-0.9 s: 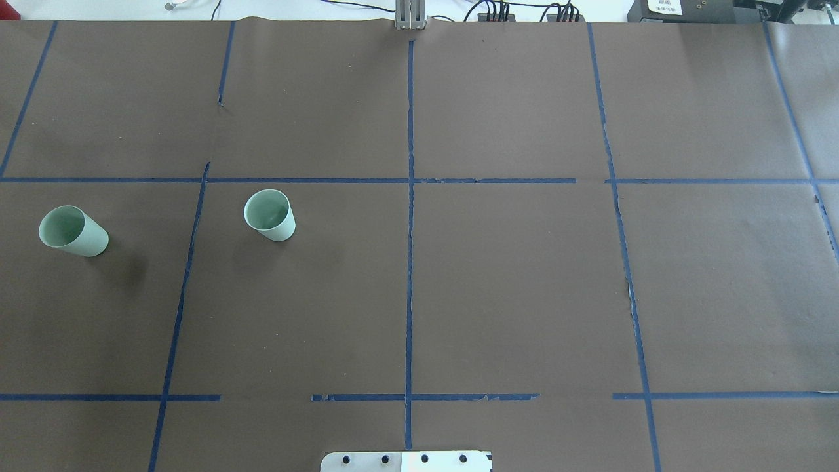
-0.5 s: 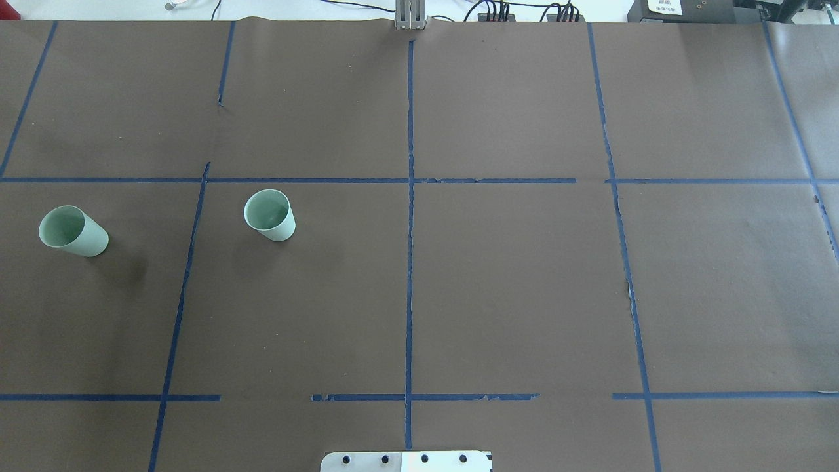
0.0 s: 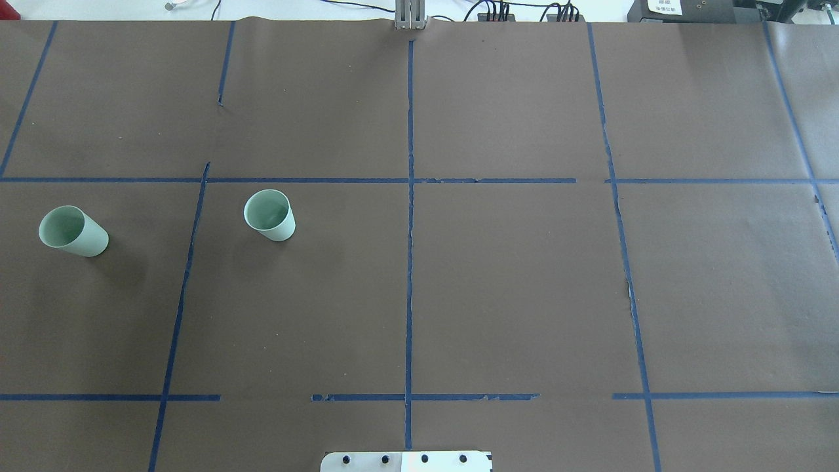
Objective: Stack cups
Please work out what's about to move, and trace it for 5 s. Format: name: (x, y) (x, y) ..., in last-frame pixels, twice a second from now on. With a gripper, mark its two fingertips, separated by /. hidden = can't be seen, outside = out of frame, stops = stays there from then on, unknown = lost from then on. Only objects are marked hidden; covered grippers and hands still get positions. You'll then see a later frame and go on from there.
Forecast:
pale green cup: (73, 231) (73, 231) (73, 231) (73, 231) (73, 231) (70, 223) (46, 170) (77, 150) (183, 167) (235, 184) (250, 189)
robot's left gripper: outside outside outside/(37, 208) (14, 230)/(62, 228) (34, 238)/(74, 237) (61, 233)/(63, 233) (24, 180)/(26, 180) (78, 148)/(81, 148) (205, 191)/(207, 190) (226, 198)/(228, 197) (231, 197)/(233, 197)

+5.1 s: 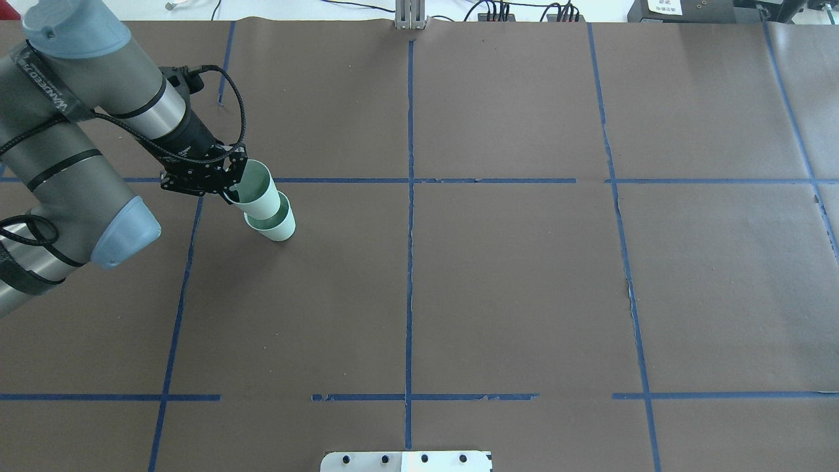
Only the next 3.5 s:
pale green cup: (252, 190) (265, 209) stops
robot's left gripper: (234, 200)/(236, 200) (230, 206)/(252, 199) (175, 171)/(226, 156) (19, 117)/(74, 113) outside outside outside outside

